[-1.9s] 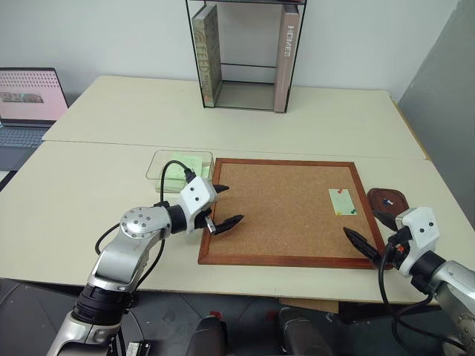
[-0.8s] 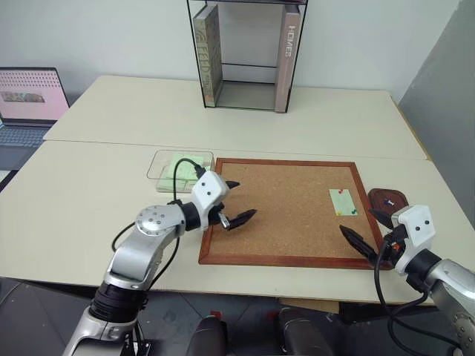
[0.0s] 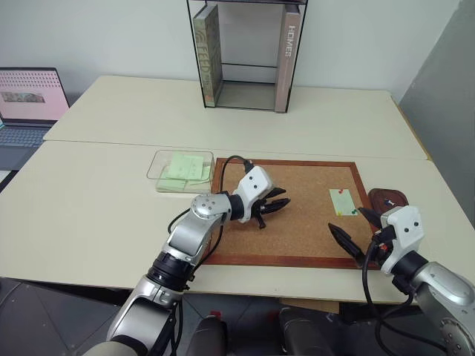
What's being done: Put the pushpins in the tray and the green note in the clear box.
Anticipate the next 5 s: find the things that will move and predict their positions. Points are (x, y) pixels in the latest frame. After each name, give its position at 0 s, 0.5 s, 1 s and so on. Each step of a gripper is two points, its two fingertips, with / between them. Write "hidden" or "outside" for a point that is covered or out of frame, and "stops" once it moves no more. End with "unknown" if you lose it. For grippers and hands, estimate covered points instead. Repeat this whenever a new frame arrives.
red pushpin: (341, 191) (341, 191) hidden hidden hidden hidden hidden hidden (389, 202) hidden hidden
left gripper: (290, 200)/(286, 191) (297, 208)/(296, 205) (300, 210)/(299, 208) stops
right gripper: (328, 222)/(357, 208) (334, 211)/(364, 197) (332, 193)/(359, 185) (335, 190)/(349, 185) (337, 188)/(344, 185) (339, 185)/(342, 184) (345, 179)/(348, 178) (376, 187)/(379, 185) (386, 201)/(389, 198) (384, 201)/(392, 196) (363, 206)/(378, 200)

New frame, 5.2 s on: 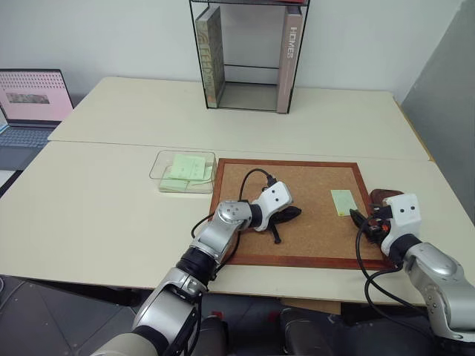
green paper note: (345, 202) (345, 202) (345, 202) (344, 202) (344, 202) (344, 202) (344, 202) (344, 202) (344, 202) (346, 199) (348, 189)
right gripper: (350, 209)/(369, 205) (351, 209)/(363, 208) (353, 208)/(356, 206) (360, 202)/(363, 199) (382, 199)/(385, 196) (385, 200)/(390, 197) (378, 195)/(393, 191) (362, 191)/(383, 188) (331, 212)/(345, 208) (341, 207)/(346, 206) (344, 193)/(347, 191)

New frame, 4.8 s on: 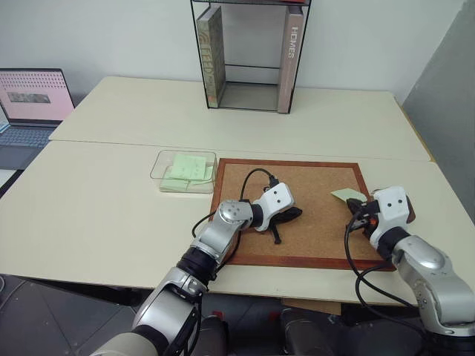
green paper note: (350, 196) (345, 179) (337, 177) (330, 178) (324, 180) (321, 184) (319, 188) (317, 191) (315, 188) (246, 149) (173, 138)
left gripper: (303, 211)/(302, 210) (306, 210)/(303, 202) (311, 202)/(309, 193) (316, 193)/(315, 184) (321, 183)/(321, 179) (321, 187)/(320, 184) (321, 191)/(320, 188) (321, 194)/(319, 192) (318, 191)/(317, 189) (252, 152)/(250, 150) (180, 140)/(178, 139)
right gripper: (346, 200)/(349, 199) (342, 182)/(344, 180) (334, 180)/(336, 177) (324, 181)/(326, 179) (316, 181)/(318, 179) (342, 190)/(344, 188) (367, 200)/(370, 197) (384, 205)/(391, 200) (378, 192)/(398, 191) (324, 190)/(346, 173) (267, 197)/(283, 167)

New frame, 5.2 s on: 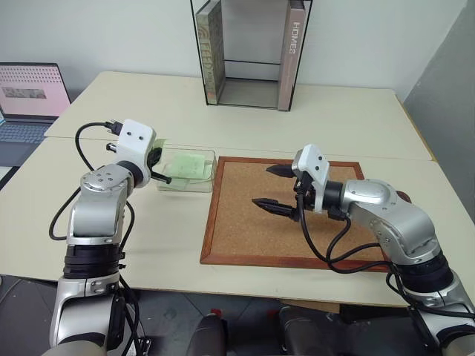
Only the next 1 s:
green paper note: (155, 147) (171, 159) (184, 167)
left gripper: (162, 149)/(160, 148) (177, 153)/(167, 148) (199, 153)/(181, 142)

